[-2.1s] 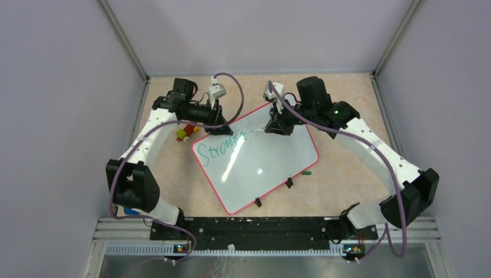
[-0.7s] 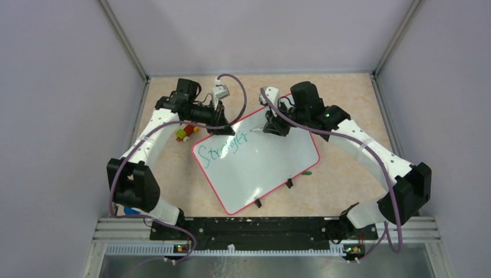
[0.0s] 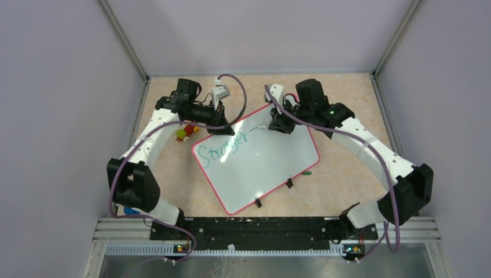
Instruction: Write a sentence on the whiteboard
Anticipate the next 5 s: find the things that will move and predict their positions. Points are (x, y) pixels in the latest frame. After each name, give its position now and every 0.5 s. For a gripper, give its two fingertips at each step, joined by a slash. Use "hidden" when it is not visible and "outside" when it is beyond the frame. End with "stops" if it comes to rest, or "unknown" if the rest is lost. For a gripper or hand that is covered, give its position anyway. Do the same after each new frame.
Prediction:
robot's right gripper: (270, 126)/(270, 125) (266, 122)/(266, 121) (265, 123)/(266, 122) (267, 134)/(267, 134) (270, 132)/(271, 131) (273, 117)/(273, 116) (271, 117)/(271, 116) (272, 127)/(273, 126) (274, 133)/(274, 132) (272, 124)/(272, 123) (275, 121)/(275, 120)

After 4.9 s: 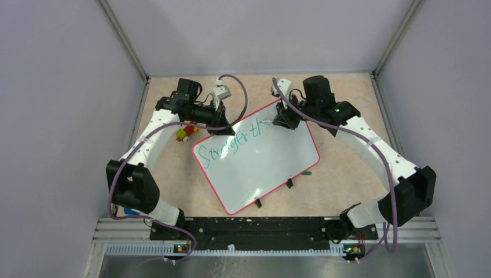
white marker pen: (274, 122) (277, 127) (281, 129) (282, 123) (280, 119) (279, 123) (281, 127) (282, 125) (282, 121) stops
robot's right gripper: (274, 121)/(274, 120) (277, 125)/(278, 124) (279, 132)/(279, 131) (283, 120)/(283, 120) (279, 118)/(279, 117) (278, 121)/(279, 120) (280, 126)/(280, 125) (282, 124)/(283, 123) (282, 119)/(282, 118) (284, 125)/(284, 124) (285, 120)/(286, 120)

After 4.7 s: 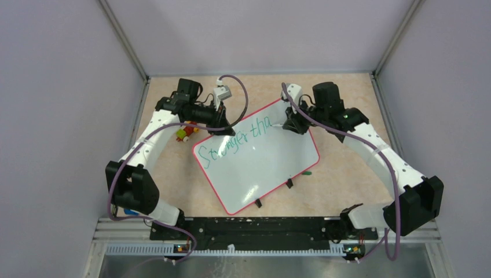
white marker pen: (285, 127) (285, 119) (286, 123) (287, 126) (286, 120) (289, 115) (292, 119) (293, 126) (283, 133) (267, 146) (249, 163)
robot's left gripper: (234, 131)/(235, 133) (235, 132)/(236, 133) (234, 131)/(235, 133) (234, 131)/(235, 133) (234, 131)/(235, 133) (234, 131)/(235, 133) (234, 131)/(235, 133) (234, 131)/(235, 133) (228, 123)/(232, 129) (210, 128)/(214, 133) (210, 129)/(214, 134)
robot's right gripper: (284, 125)/(285, 125) (285, 118)/(286, 117) (285, 119)/(285, 118) (287, 126)/(287, 125) (285, 118)/(285, 118) (289, 113)/(290, 112) (290, 113)/(291, 113) (294, 126)/(294, 125) (283, 131)/(283, 130) (263, 148)/(263, 147) (244, 167)/(244, 166)

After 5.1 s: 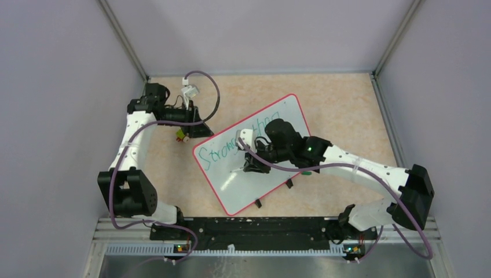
white marker pen: (245, 168) (242, 170) (240, 171) (240, 177) (240, 177) (237, 177) (235, 179) (237, 184) (242, 183) (241, 172) (241, 171)
robot's left gripper: (210, 128)/(214, 134) (209, 125)/(213, 130) (218, 137)/(221, 140) stops
robot's right gripper: (244, 168)/(244, 168) (241, 172)/(242, 171) (239, 171)/(239, 170) (240, 180)/(240, 179) (239, 177)/(239, 176) (237, 176)/(237, 175) (233, 180)/(233, 179) (238, 186)/(238, 185) (244, 184)/(244, 183) (240, 169)/(240, 168) (241, 168)/(241, 167)

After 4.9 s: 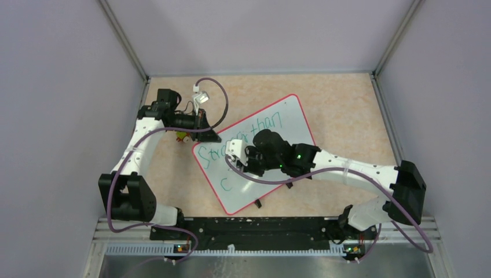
white marker pen: (240, 169) (245, 183) (246, 181) (247, 172) (251, 176) (254, 182) (255, 174) stops
robot's right gripper: (241, 168)/(241, 167) (247, 183)/(247, 182) (247, 181)/(247, 181) (245, 172)/(245, 171) (251, 176)/(251, 175) (254, 184)/(254, 183) (255, 173)/(255, 172) (252, 169)/(253, 168) (250, 173)/(250, 172) (254, 179)/(254, 178) (256, 175)/(256, 175)

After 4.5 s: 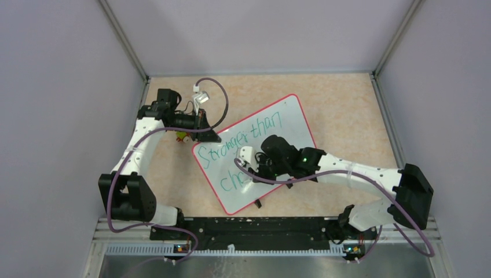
white marker pen: (253, 179) (254, 177) (255, 175) (255, 172) (255, 166) (255, 161) (257, 166) (262, 175) (260, 164) (260, 161) (265, 172)
robot's right gripper: (254, 178)/(254, 178) (255, 175)/(256, 174) (254, 168)/(254, 168) (256, 175)/(256, 174) (259, 174)/(259, 173) (254, 159)/(254, 158) (256, 165)/(256, 164) (263, 176)/(263, 175) (258, 157)/(258, 156) (259, 158)/(259, 158) (264, 172)/(264, 172)

